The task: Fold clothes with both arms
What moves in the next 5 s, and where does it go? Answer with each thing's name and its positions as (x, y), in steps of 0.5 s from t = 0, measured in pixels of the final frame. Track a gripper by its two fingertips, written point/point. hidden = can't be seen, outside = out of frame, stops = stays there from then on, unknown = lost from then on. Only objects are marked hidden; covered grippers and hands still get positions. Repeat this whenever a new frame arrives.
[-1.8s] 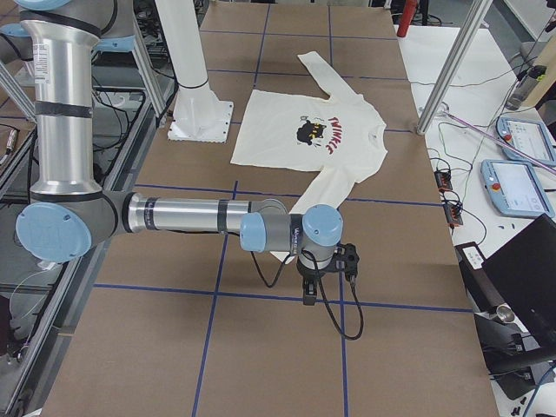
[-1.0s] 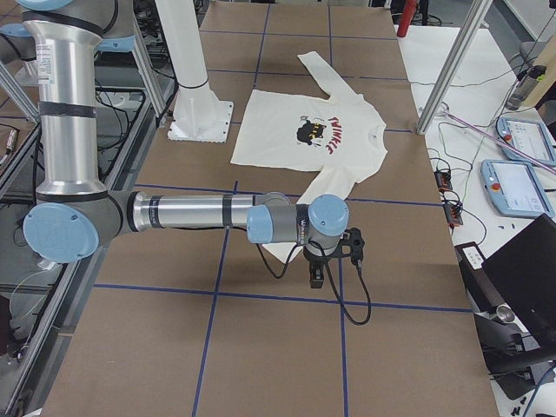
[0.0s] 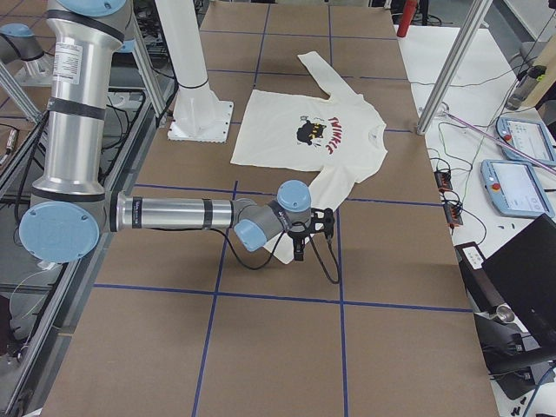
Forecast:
robot's right gripper: (301, 230)/(301, 256) (288, 231)/(287, 255) (283, 238)/(282, 262) (280, 240)/(279, 263) (276, 243)/(275, 266) (276, 246)/(275, 267) (277, 244)/(276, 264) (278, 245)/(277, 258) (279, 248)/(279, 248) (287, 232)/(287, 233) (314, 197)/(314, 198)

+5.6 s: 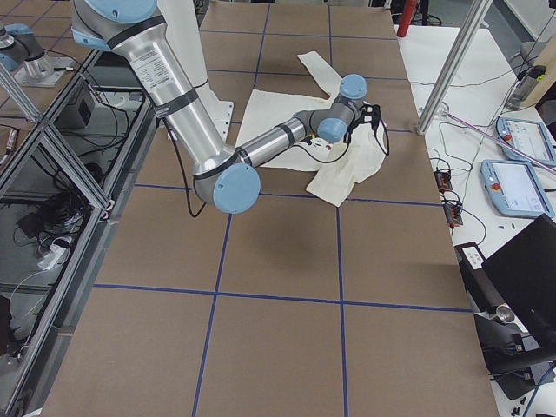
robot's left gripper: outside/(325, 3) outside/(325, 3) outside/(325, 3) outside/(325, 3) outside/(325, 3) (328, 1)/(327, 8) (320, 23)/(322, 30) (306, 47)/(311, 55) (302, 50)/(307, 59) stops
robot's right gripper: (347, 139)/(347, 139) (366, 97)/(366, 97) (357, 86)/(357, 86) (352, 81)/(352, 81) (345, 71)/(346, 79) (342, 70)/(343, 86) (343, 88)/(341, 103) (333, 126)/(335, 143) (327, 138)/(330, 155) stops

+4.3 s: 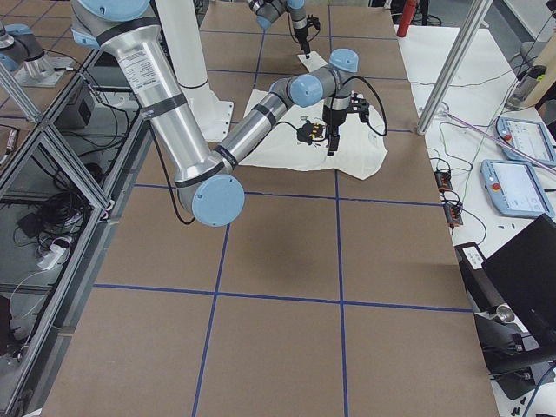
robot's left gripper: (302, 51)/(306, 59) (302, 51)/(306, 59) (303, 53)/(306, 59) (305, 56)/(306, 58) (308, 55)/(308, 55) (322, 55)/(322, 55) (342, 64)/(343, 64) (363, 77)/(363, 78) (365, 99)/(365, 99) (360, 113)/(360, 113) (343, 138)/(347, 139)
robot's right gripper: (327, 138)/(330, 155) (327, 137)/(330, 155) (327, 136)/(330, 153) (327, 136)/(330, 153) (327, 137)/(330, 154) (322, 143)/(324, 161) (316, 159)/(317, 178) (315, 171)/(316, 191) stops

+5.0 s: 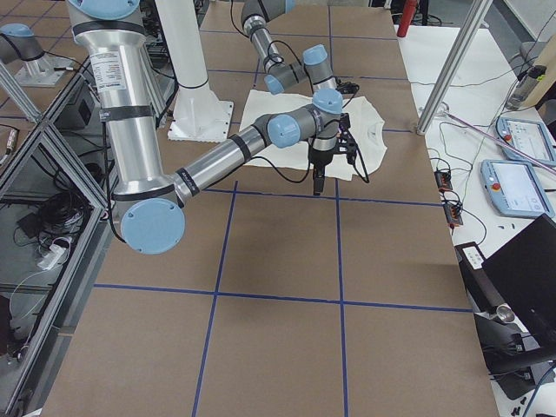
robot's left gripper: (341, 139)/(346, 140) (333, 140)/(343, 143) (328, 119)/(335, 125) (315, 83)/(316, 91) (305, 65)/(304, 73) (304, 64)/(303, 72) (304, 64)/(303, 72) (304, 64)/(303, 72) (304, 64)/(303, 72) (304, 65)/(303, 72) (297, 68)/(297, 76)
robot's right gripper: (316, 175)/(317, 194) (316, 173)/(317, 193) (315, 160)/(313, 180) (296, 145)/(291, 162) (260, 143)/(253, 159) (240, 152)/(233, 167) (239, 152)/(232, 165) (241, 155)/(235, 167) (241, 158)/(236, 167) (239, 161)/(238, 163) (240, 157)/(240, 158)

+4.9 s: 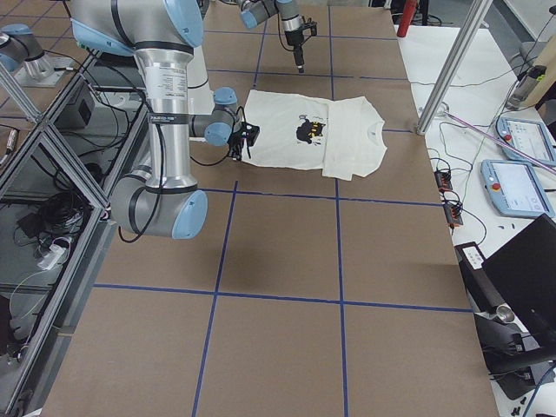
white long-sleeve shirt with cat print: (315, 134) (316, 134) (316, 134) (316, 134) (316, 134) (316, 134) (316, 134) (316, 133) (316, 133) (316, 132) (305, 127)
robot's left gripper: (301, 66)/(300, 74) (271, 83)/(273, 91) (260, 86)/(263, 94) (257, 86)/(260, 95) (255, 87)/(258, 95) (253, 88)/(256, 96) (253, 89)/(255, 95) (254, 92)/(254, 94) (253, 92)/(253, 92) (251, 86)/(251, 86) (233, 77)/(233, 77)
robot's right gripper: (240, 159)/(240, 159) (244, 154)/(244, 155) (244, 153)/(244, 153) (245, 152)/(245, 152) (246, 152)/(245, 152) (246, 152)/(246, 152) (247, 152)/(246, 153) (247, 153)/(247, 153) (248, 153)/(247, 153) (250, 150)/(249, 150) (238, 139)/(237, 140)

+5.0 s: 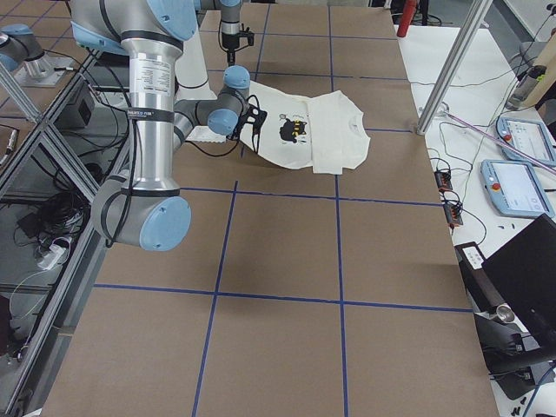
robot's left gripper: (231, 76)/(231, 76) (217, 68)/(217, 69) (227, 67)/(227, 67) (249, 65)/(249, 65) (278, 68)/(278, 68) (305, 75)/(305, 75) (318, 81)/(318, 81) (321, 84)/(321, 84) (322, 84)/(322, 85) stops
robot's right gripper: (236, 139)/(236, 139) (222, 133)/(222, 133) (242, 133)/(242, 133) (280, 129)/(280, 130) (311, 132)/(311, 133) (330, 140)/(330, 141) (336, 147)/(336, 148) (341, 155)/(340, 156) stops

